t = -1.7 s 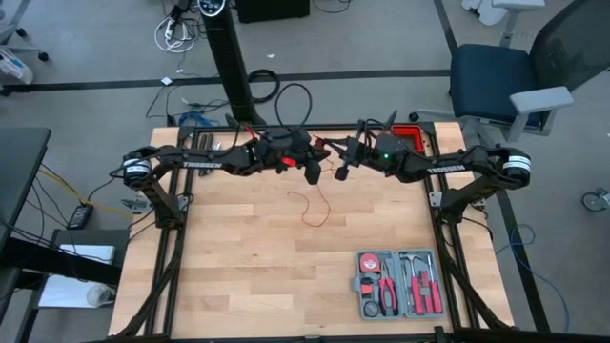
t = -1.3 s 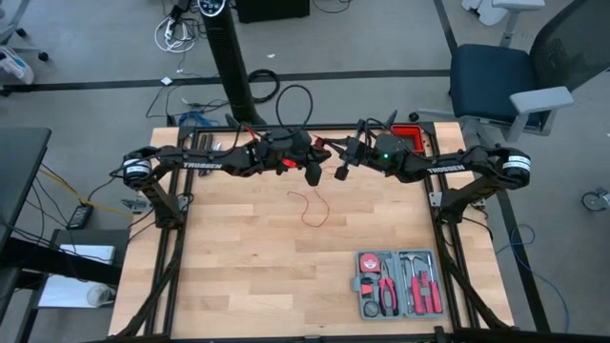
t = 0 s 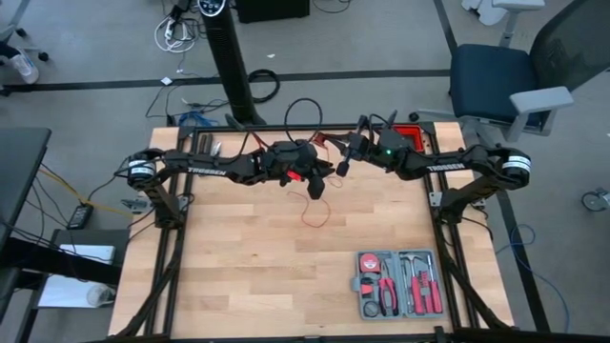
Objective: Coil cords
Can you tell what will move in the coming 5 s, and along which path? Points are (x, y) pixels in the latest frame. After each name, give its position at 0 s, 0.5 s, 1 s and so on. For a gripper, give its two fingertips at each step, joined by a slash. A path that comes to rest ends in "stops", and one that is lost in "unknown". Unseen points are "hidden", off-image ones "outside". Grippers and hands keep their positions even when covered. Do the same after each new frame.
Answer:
black spool with red wire: (319, 140) (319, 140) (318, 142) (317, 142) (317, 143) (317, 143) (317, 143) (317, 143) (317, 144) (318, 149) (319, 154)
robot's left gripper: (333, 165)/(335, 170) (331, 167)/(333, 172) (327, 159)/(330, 164) (321, 170)/(324, 175) (323, 170)/(326, 175) (322, 160)/(326, 167) (324, 159)/(328, 166) (323, 166)/(323, 166) (304, 162)/(304, 162) (294, 152)/(294, 152) (298, 151)/(298, 151)
robot's right gripper: (326, 135)/(326, 135) (325, 136)/(325, 136) (324, 138)/(324, 138) (325, 137)/(325, 137) (324, 139)/(324, 139) (324, 139)/(324, 139) (324, 139)/(324, 139) (324, 139)/(324, 139) (324, 139)/(324, 139) (324, 141)/(324, 141) (323, 151)/(323, 151)

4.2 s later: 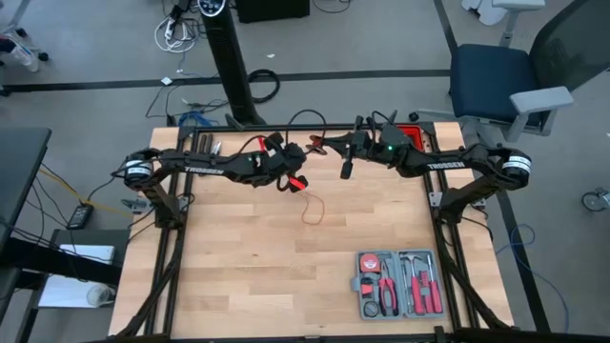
black spool with red wire: (317, 145) (318, 152) (319, 156) (323, 161) (324, 164) (324, 166) (322, 167) (322, 169) (317, 151) (316, 140) (315, 132)
robot's left gripper: (299, 155)/(299, 155) (291, 150)/(291, 150) (302, 157)/(302, 157) (306, 158)/(307, 160) (310, 157)/(312, 162) (313, 157)/(314, 162) (314, 159)/(316, 164) (316, 164)/(317, 164) (311, 151)/(311, 151) (303, 133)/(303, 133) (308, 133)/(308, 133)
robot's right gripper: (324, 140)/(324, 140) (323, 146)/(324, 145) (323, 152)/(323, 151) (327, 156)/(327, 156) (332, 157)/(332, 157) (328, 160)/(328, 159) (325, 159)/(325, 159) (325, 162)/(324, 160) (336, 135)/(337, 131) (332, 146)/(333, 142) (332, 152)/(332, 148)

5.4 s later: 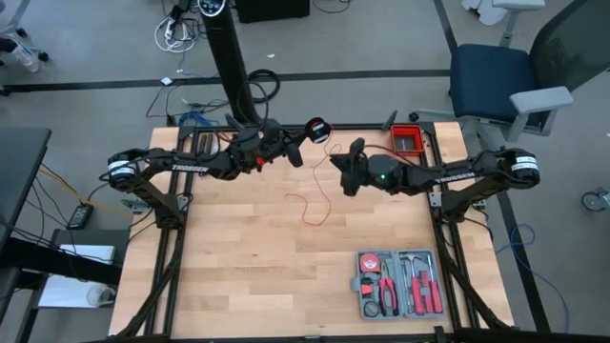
black spool with red wire: (318, 131) (319, 132) (321, 134) (323, 137) (324, 141) (325, 145) (324, 140) stops
thin red wire: (315, 183) (315, 183) (315, 184) (315, 185) (314, 189) (313, 193) (313, 192) (313, 190) (312, 187) (310, 186) (307, 192)
robot's left gripper: (310, 131)/(310, 131) (310, 132)/(310, 132) (313, 134)/(313, 134) (315, 138)/(315, 138) (317, 140)/(317, 140) (318, 143)/(318, 143) (318, 143)/(318, 143) (315, 136)/(315, 136) stops
robot's right gripper: (331, 159)/(331, 156) (334, 160)/(334, 157) (330, 160)/(332, 152) (331, 161)/(330, 154) (330, 162)/(330, 155) (328, 164)/(327, 159) (328, 159)/(328, 156) (324, 169)/(324, 169) (321, 173)/(321, 173) (320, 160)/(320, 160) (306, 173)/(306, 170)

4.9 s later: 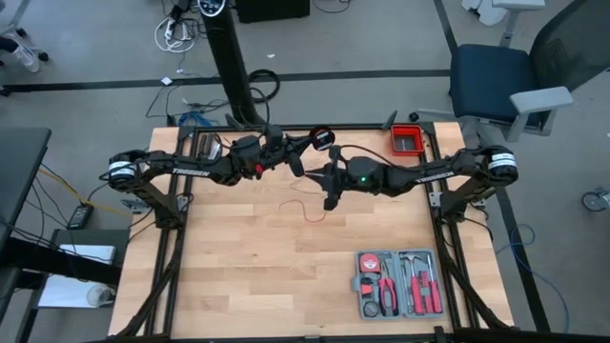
black spool with red wire: (322, 138) (323, 140) (327, 153) (328, 160) (327, 159) (329, 155) (328, 147) (321, 140) (322, 145) (330, 158) (319, 174)
robot's left gripper: (314, 137)/(314, 137) (315, 140)/(315, 140) (321, 154)/(321, 154) (321, 156)/(321, 157) (321, 156)/(321, 156) (320, 155)/(321, 157) (320, 159)/(321, 169) (322, 160)/(324, 169) (320, 159)/(320, 159) (310, 154)/(310, 154) (314, 162)/(314, 162)
robot's right gripper: (307, 174)/(307, 172) (316, 176)/(317, 171) (340, 168)/(341, 164) (341, 172)/(342, 162) (333, 168)/(333, 162) (332, 164)/(332, 163) (337, 151)/(337, 151) (325, 146)/(325, 146) (324, 146)/(324, 146) (340, 159)/(340, 159) (327, 179)/(327, 179)

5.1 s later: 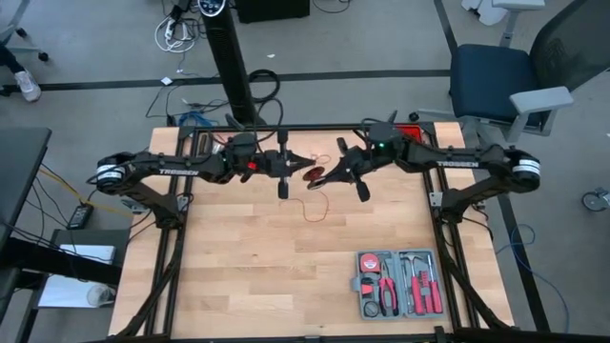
black spool with red wire: (315, 177) (315, 180) (314, 183) (313, 177) (312, 171) (312, 165) (312, 163) (312, 161) (312, 158) (313, 155) (318, 156)
thin red wire: (310, 191) (312, 195) (314, 200) (317, 202) stops
robot's left gripper: (315, 162)/(315, 162) (320, 171)/(320, 171) (320, 173)/(320, 179) (324, 184)/(323, 190) (325, 181)/(324, 186) (325, 177)/(325, 183) (325, 172)/(325, 178) (325, 169)/(325, 175) (326, 166)/(326, 172) (330, 169)/(330, 169) (320, 174)/(320, 174)
robot's right gripper: (324, 181)/(324, 181) (320, 185)/(320, 185) (320, 183)/(320, 183) (319, 170)/(319, 170) (317, 166)/(317, 166) (320, 170)/(320, 170) (318, 171)/(318, 171) (318, 165)/(318, 165) (317, 163)/(317, 163) (318, 159)/(318, 159) (326, 157)/(326, 157)

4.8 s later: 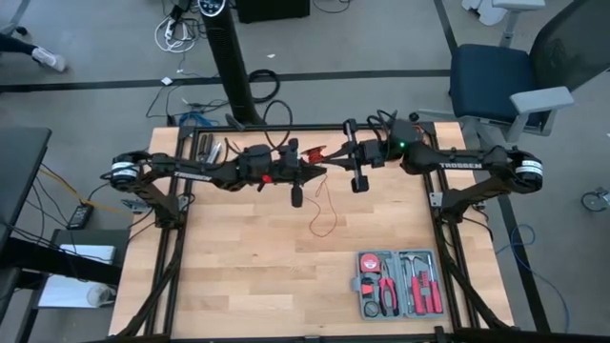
black spool with red wire: (315, 154) (322, 159) (324, 168) (325, 171) (326, 181) (328, 186) (330, 183) (331, 168) (334, 160) stops
robot's left gripper: (326, 171)/(326, 171) (314, 175)/(314, 175) (315, 166)/(315, 167) (321, 156)/(321, 161) (327, 156)/(327, 160) (330, 158)/(330, 163) (325, 147)/(326, 152) (325, 144)/(326, 149) (314, 134)/(315, 139) (316, 145)/(317, 151) (321, 148)/(322, 153)
robot's right gripper: (323, 159)/(323, 159) (331, 157)/(331, 157) (332, 167)/(332, 167) (331, 173)/(331, 173) (332, 178)/(332, 178) (334, 184)/(334, 184) (342, 185)/(342, 185) (344, 165)/(344, 165) (346, 164)/(346, 164) (345, 164)/(345, 164) (341, 162)/(341, 162)

